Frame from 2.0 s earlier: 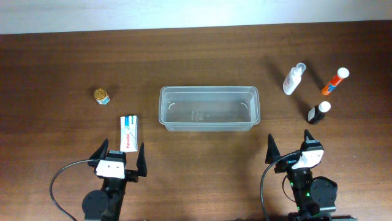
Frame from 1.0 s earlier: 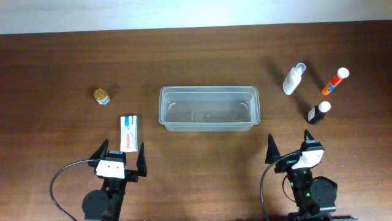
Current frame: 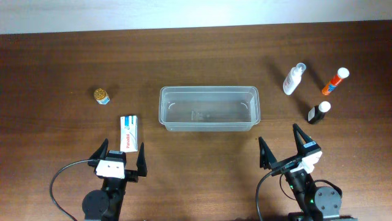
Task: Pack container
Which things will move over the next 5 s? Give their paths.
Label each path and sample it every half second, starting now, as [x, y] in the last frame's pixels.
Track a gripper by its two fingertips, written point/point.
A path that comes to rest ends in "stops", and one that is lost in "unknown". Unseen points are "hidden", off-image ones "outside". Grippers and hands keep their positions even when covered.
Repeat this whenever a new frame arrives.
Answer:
robot's right gripper: [263, 138]/[292, 127] [282, 121]/[321, 109] [288, 80]/[326, 72] [298, 71]/[332, 68] [290, 75]/[319, 74] [285, 77]/[312, 77] [283, 78]/[309, 77] [284, 76]/[307, 75] [287, 75]/[304, 74] [287, 78]/[300, 78] [289, 77]/[298, 77]

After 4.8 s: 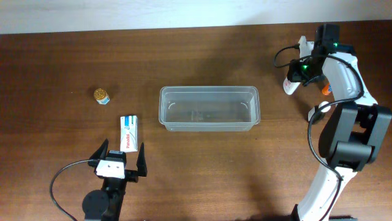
white spray bottle: [295, 80] [295, 83] [296, 64] [259, 87] [251, 94] [243, 101] [242, 103] [242, 105] [244, 105] [246, 104] [247, 104]
robot's right gripper: [288, 77]/[299, 77] [290, 79]/[296, 79] [292, 62]/[299, 62] [253, 81]/[261, 79] [241, 92]/[248, 91] [237, 100]/[244, 100] [238, 100]/[245, 99] [236, 103]/[244, 103] [242, 100]/[251, 100] [238, 99]/[252, 98] [250, 64]/[280, 62]

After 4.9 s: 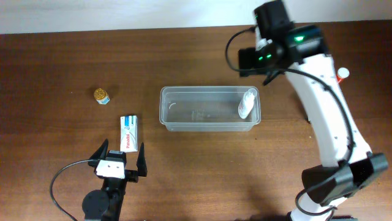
dark bottle with white cap: [318, 113] [318, 113] [318, 113] [318, 113] [318, 113] [318, 113] [318, 113] [318, 113] [318, 113] [316, 109] [308, 97]
robot's right gripper: [242, 68]/[270, 66] [314, 74]/[352, 81] [319, 103]/[350, 117] [304, 104]/[332, 111] [302, 107]/[330, 111] [301, 107]/[329, 111] [303, 110]/[327, 115] [308, 110]/[323, 113] [311, 110]/[320, 112] [311, 110]/[317, 111] [312, 95]/[317, 97]

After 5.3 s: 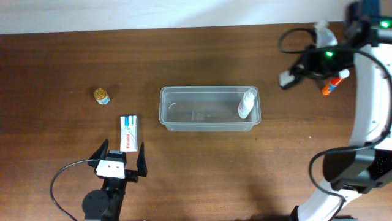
dark bottle with white cap: [292, 77] [247, 83] [239, 89] [234, 95] [229, 101] [229, 106] [230, 111] [230, 115] stops
robot's right gripper: [295, 73]/[300, 75] [241, 77]/[247, 77] [227, 81]/[234, 81] [224, 89]/[230, 88] [225, 95]/[231, 94] [227, 100]/[233, 100] [226, 100]/[232, 99] [227, 102]/[235, 102] [219, 96]/[227, 96] [212, 108]/[215, 107] [211, 110]/[213, 110]

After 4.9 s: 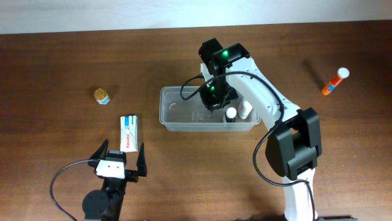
robot's right gripper: [211, 110]/[213, 109] [213, 113]/[214, 113] [216, 115]/[217, 114] [217, 117]/[219, 117] [217, 117]/[219, 117] [218, 118]/[220, 117] [218, 117]/[219, 117] [219, 117]/[220, 117] [222, 118]/[224, 117] [222, 116]/[224, 116] [219, 110]/[222, 109]

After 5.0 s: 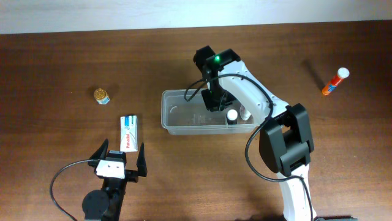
robot's right gripper: [219, 110]/[222, 109] [215, 80]/[232, 76] [298, 45]/[331, 53] [326, 58]/[357, 71] [344, 53]/[372, 69] [335, 60]/[362, 74] [332, 67]/[354, 79] [329, 70]/[350, 82] [332, 73]/[344, 80] [332, 76]/[342, 81] [333, 77]/[339, 81]

